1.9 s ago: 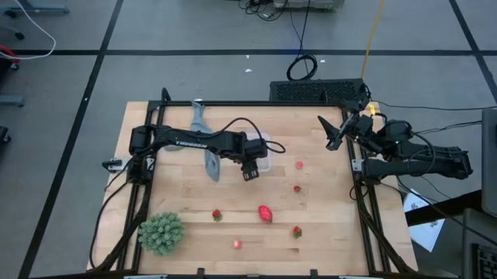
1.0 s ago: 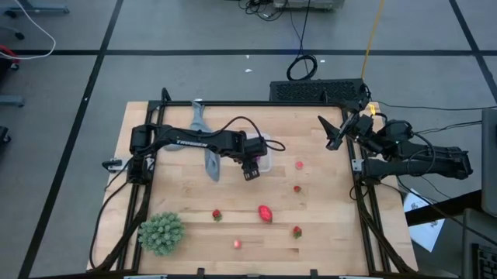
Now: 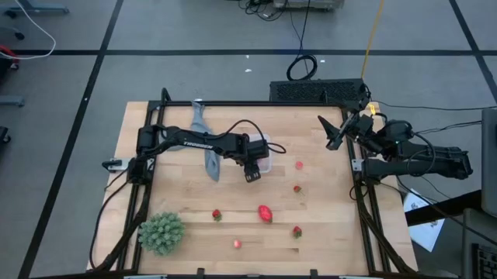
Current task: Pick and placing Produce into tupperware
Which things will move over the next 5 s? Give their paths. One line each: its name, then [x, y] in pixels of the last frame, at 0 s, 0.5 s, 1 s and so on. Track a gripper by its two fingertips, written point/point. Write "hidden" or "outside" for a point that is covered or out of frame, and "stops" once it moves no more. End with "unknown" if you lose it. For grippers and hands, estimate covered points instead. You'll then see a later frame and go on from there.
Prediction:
robot's left gripper: [251, 156]/[254, 168] [250, 153]/[255, 167] [251, 143]/[257, 159] [219, 145]/[228, 161] [214, 178]/[224, 194] [213, 190]/[215, 209] [215, 192]/[208, 209] [219, 198]/[211, 214] [220, 203]/[210, 217] [223, 208]/[211, 222] [221, 208]/[211, 220]
robot's right gripper: [319, 115]/[330, 99] [319, 115]/[330, 99] [319, 115]/[330, 99] [313, 124]/[323, 107] [307, 142]/[313, 123] [308, 140]/[314, 122] [310, 138]/[316, 119] [310, 138]/[316, 119] [310, 137]/[316, 119] [305, 137]/[311, 119] [303, 137]/[310, 119]

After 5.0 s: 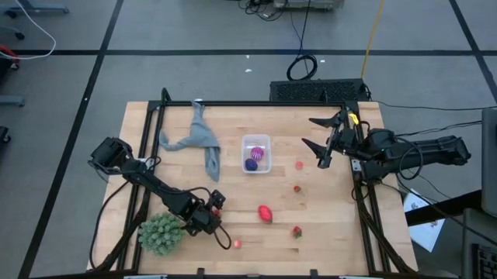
small leafy strawberry: [217, 215] [217, 215] hidden [222, 209] [233, 191] [250, 163] hidden hidden hidden hidden hidden
robot's left gripper: [221, 208]/[211, 220] [220, 209]/[214, 215] [220, 207]/[216, 213] [224, 203]/[220, 209] [233, 186]/[231, 192] [248, 155]/[248, 162] [255, 145]/[257, 152] [254, 141]/[256, 148] [249, 146]/[250, 152] stops

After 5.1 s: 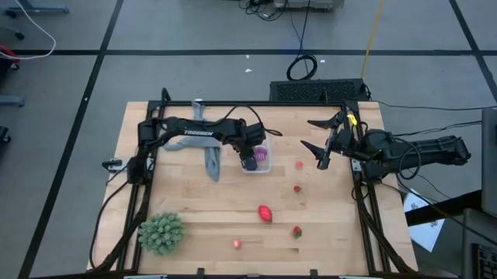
robot's left gripper: [247, 147]/[249, 153] [247, 145]/[249, 151] [248, 142]/[251, 152] [242, 124]/[247, 135] [216, 118]/[221, 130] [211, 121]/[217, 133] stops
robot's right gripper: [302, 140]/[308, 122] [302, 140]/[308, 122] [302, 140]/[308, 122] [300, 143]/[306, 125] [300, 156]/[305, 140] [300, 165]/[305, 151] [299, 171]/[304, 158] [299, 172]/[304, 159] [295, 174]/[300, 161] stops

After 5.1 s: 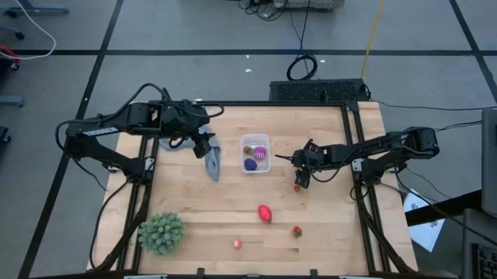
robot's right gripper: [294, 171]/[298, 162] [295, 169]/[297, 164] [295, 169]/[296, 164] [277, 160]/[279, 154] [263, 158]/[263, 152] [261, 161]/[262, 156] [260, 164]/[260, 159] [260, 163]/[260, 157] [259, 165]/[259, 158] [258, 165]/[258, 158] [255, 165]/[254, 158]

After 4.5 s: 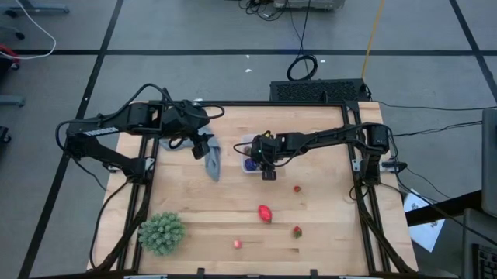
robot's left gripper: [208, 123]/[213, 135] [207, 123]/[213, 135] [211, 137]/[215, 150] [229, 175]/[228, 189] [238, 191]/[236, 204] [242, 193]/[241, 206] [255, 208]/[254, 221] [259, 211]/[254, 223] [264, 205]/[258, 217] [264, 207]/[258, 218] [267, 207]/[261, 217]
robot's right gripper: [258, 165]/[258, 158] [255, 165]/[254, 158] [272, 198]/[271, 189] [287, 198]/[286, 189] [295, 165]/[295, 157] [313, 146]/[315, 139] [317, 146]/[320, 139] [311, 145]/[314, 137] stops

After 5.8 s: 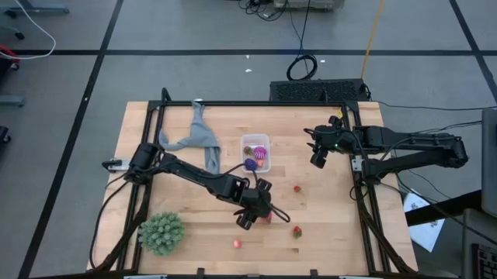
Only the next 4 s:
large red strawberry: [265, 214] [265, 214] [265, 214] [265, 214] hidden hidden hidden [257, 156] [258, 157]
robot's left gripper: [269, 203]/[262, 215] [270, 203]/[262, 218] [269, 206]/[261, 221] [270, 207]/[261, 221] [269, 207]/[262, 219] [269, 206]/[263, 218] [270, 190]/[265, 203] [255, 149]/[255, 163] [256, 149]/[256, 162]

